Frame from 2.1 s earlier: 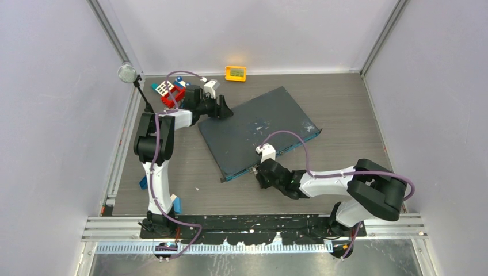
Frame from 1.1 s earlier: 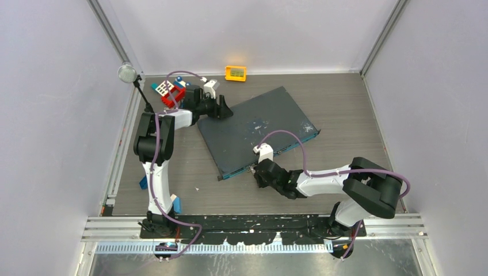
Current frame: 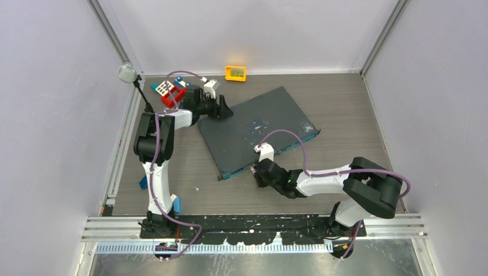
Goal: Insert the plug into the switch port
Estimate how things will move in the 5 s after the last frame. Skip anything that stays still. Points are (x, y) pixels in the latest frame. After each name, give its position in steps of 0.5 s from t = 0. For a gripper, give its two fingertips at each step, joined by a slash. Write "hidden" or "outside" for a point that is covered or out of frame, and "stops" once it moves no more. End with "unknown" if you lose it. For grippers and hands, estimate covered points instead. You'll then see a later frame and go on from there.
robot's right gripper: (256, 174)/(256, 174) (255, 169)/(255, 169) (249, 151)/(249, 151) (259, 167)/(259, 167) (256, 175)/(256, 175) (253, 171)/(253, 171) (253, 169)/(253, 169) (252, 168)/(252, 168) (250, 168)/(250, 168) (267, 165)/(267, 165) (274, 167)/(274, 167)

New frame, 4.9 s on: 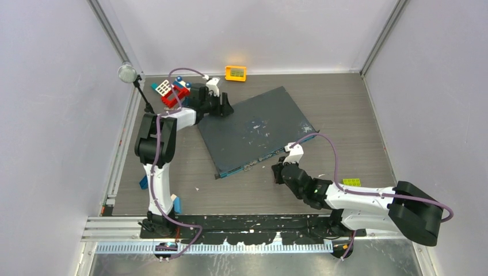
dark grey network switch: (254, 130) (266, 135) (266, 135) (272, 137) (279, 138) (281, 139) stops
small silver plug: (246, 167) (270, 174) (271, 174) (283, 174) (295, 174) (298, 175) (298, 175) (298, 174) (296, 173) (298, 172) (302, 171)
robot's left gripper: (224, 109)/(234, 111) (229, 121)/(239, 123) (225, 120)/(239, 121) (223, 128)/(235, 126) (235, 140)/(247, 140) (233, 138)/(247, 139) (240, 137)/(252, 138) (242, 135)/(252, 136) (244, 133)/(254, 135) (244, 132)/(253, 133) (249, 135)/(259, 137)
robot's right gripper: (273, 166)/(273, 166) (276, 170)/(276, 170) (288, 180)/(288, 180) (283, 181)/(283, 181) (298, 183)/(298, 183) (307, 179)/(308, 179) (304, 177)/(304, 177) (302, 177)/(302, 177) (302, 176)/(302, 176) (299, 170)/(299, 170) (306, 173)/(309, 175)

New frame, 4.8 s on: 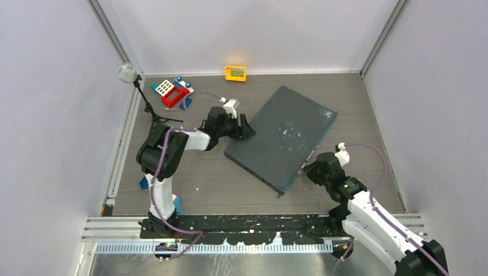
dark grey network switch: (282, 137) (284, 138) (286, 138) (286, 138) (286, 138) (285, 137) (285, 136) (285, 136) (285, 136) (276, 135) (265, 132)
small silver plug: (300, 172) (305, 171) (308, 171) (308, 171) (308, 170) (307, 169) (306, 168) (307, 168) (307, 169) (291, 169) (270, 170)
robot's left gripper: (246, 133)/(255, 134) (249, 135)/(258, 137) (247, 137)/(255, 138) (247, 137)/(254, 138) (247, 138)/(255, 139) (247, 137)/(255, 138) (247, 136)/(254, 137) (241, 136)/(251, 137) (215, 133)/(230, 134) (208, 136)/(224, 137) (197, 137)/(213, 137)
robot's right gripper: (304, 169)/(305, 170) (308, 174)/(313, 178) (315, 177)/(318, 180) (311, 177)/(311, 177) (311, 176)/(311, 176) (310, 175)/(310, 175) (310, 171)/(310, 171) (318, 170)/(320, 171) (313, 167)/(313, 167) (296, 165)/(296, 165) (296, 162)/(296, 163)

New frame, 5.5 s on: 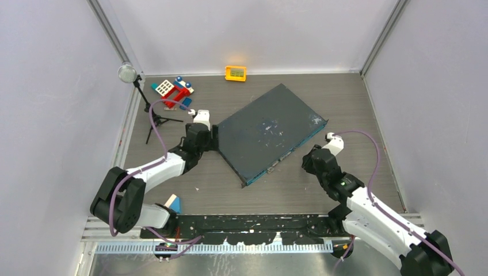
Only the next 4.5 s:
robot's left gripper: (199, 138)/(216, 139) (201, 140)/(218, 142) (195, 147)/(212, 148) (194, 147)/(211, 147) (169, 162)/(187, 152) (153, 173)/(172, 161) (169, 152)/(190, 147) (181, 155)/(201, 152) (183, 156)/(203, 153) (170, 159)/(190, 152)
robot's right gripper: (304, 158)/(309, 159) (305, 158)/(313, 160) (300, 159)/(308, 160) (300, 157)/(311, 159) (303, 160)/(315, 163) (305, 159)/(316, 163) (305, 159)/(316, 163) (298, 159)/(310, 162) (286, 152)/(298, 155) (261, 104)/(272, 107)

